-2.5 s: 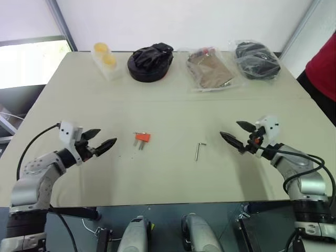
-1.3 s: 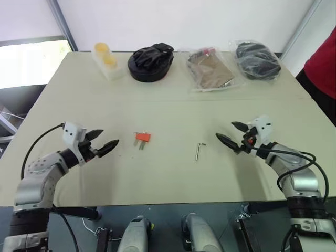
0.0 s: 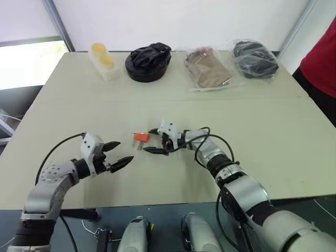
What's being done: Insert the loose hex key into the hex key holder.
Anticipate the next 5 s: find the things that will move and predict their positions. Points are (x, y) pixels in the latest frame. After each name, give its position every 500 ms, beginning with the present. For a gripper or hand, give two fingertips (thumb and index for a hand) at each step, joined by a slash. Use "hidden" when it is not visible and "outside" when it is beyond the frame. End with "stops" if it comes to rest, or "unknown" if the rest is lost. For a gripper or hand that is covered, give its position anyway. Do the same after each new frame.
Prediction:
orange hex key holder with keys: (141, 139) (133, 139) (133, 139) (132, 139) (133, 137) (134, 134) (134, 131) (135, 131) (135, 131) (137, 121) (141, 109)
left gripper: (121, 142)/(134, 156) (121, 141)/(134, 155) (112, 136)/(126, 149) (110, 136)/(124, 149) (110, 137)/(124, 150) (113, 137)/(127, 150) (116, 137)/(129, 150) (115, 139)/(129, 152) (115, 139)/(130, 152) (121, 128)/(134, 140) (128, 114)/(139, 124)
right gripper: (148, 132)/(142, 149) (143, 139)/(143, 141) (148, 137)/(143, 150) (136, 147)/(130, 159) (135, 142)/(128, 155) (146, 133)/(137, 148) (157, 125)/(147, 141) (143, 127)/(133, 144) (142, 125)/(132, 142) (144, 119)/(137, 124) (147, 111)/(145, 103)

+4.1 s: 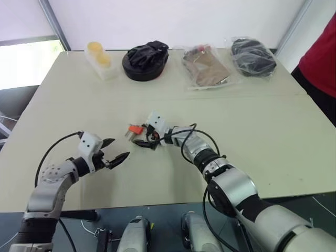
orange hex key holder with keys: (135, 131) (138, 119) (141, 107) (145, 106) (147, 105) (146, 107) (145, 119) (152, 129) stops
silver L-shaped hex key: hidden hidden (196, 149) (196, 149) (196, 149) (196, 149) (197, 149) (200, 150) (199, 150) (197, 150) (188, 131)
left gripper: (116, 139)/(130, 152) (122, 125)/(135, 137) (129, 111)/(140, 121) (148, 104)/(154, 108) (154, 103)/(158, 105) (153, 105)/(158, 107) (151, 118)/(155, 121) (159, 127)/(162, 130) (160, 127)/(163, 129) stops
right gripper: (141, 125)/(132, 141) (144, 117)/(139, 120) (148, 110)/(146, 99) (153, 109)/(149, 98) (154, 109)/(151, 97) (159, 108)/(156, 102) (185, 111)/(177, 130) (201, 142)/(187, 151) (199, 146)/(185, 154) (189, 138)/(179, 145) (181, 123)/(180, 125)
human hand: outside outside outside outside outside outside (335, 76)/(332, 73) outside (330, 84)/(319, 83) (329, 81)/(322, 79) (333, 80)/(327, 78)

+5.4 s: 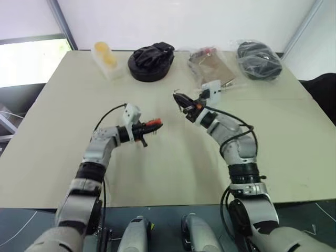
orange hex key holder with keys: (153, 124) (163, 118) (165, 114) (165, 114) (164, 113) (163, 111) (163, 111) (162, 110) (161, 106) (158, 118) (155, 129)
silver L-shaped hex key: (178, 99) (169, 97) (170, 96) (169, 96) (169, 96) (168, 95) (168, 95) (168, 93) (168, 91) (164, 108) (161, 125)
left gripper: (160, 122)/(163, 124) (169, 116)/(173, 119) (171, 112)/(175, 115) (171, 112)/(175, 114) (171, 110)/(174, 113) (170, 109)/(173, 111) (170, 109)/(173, 111) (170, 107)/(173, 109) (169, 103)/(172, 105) (165, 115)/(168, 117) (162, 127)/(165, 129)
right gripper: (175, 93)/(173, 94) (166, 90)/(164, 91) (166, 88)/(164, 90) (166, 88)/(164, 90) (166, 88)/(164, 90) (167, 87)/(165, 89) (167, 87)/(165, 89) (168, 85)/(165, 87) (171, 87)/(165, 89) (181, 97)/(172, 103) (190, 106)/(180, 118)
human hand: outside outside outside outside outside outside outside outside (316, 94)/(312, 95) (320, 97)/(315, 99) (325, 100)/(319, 103)

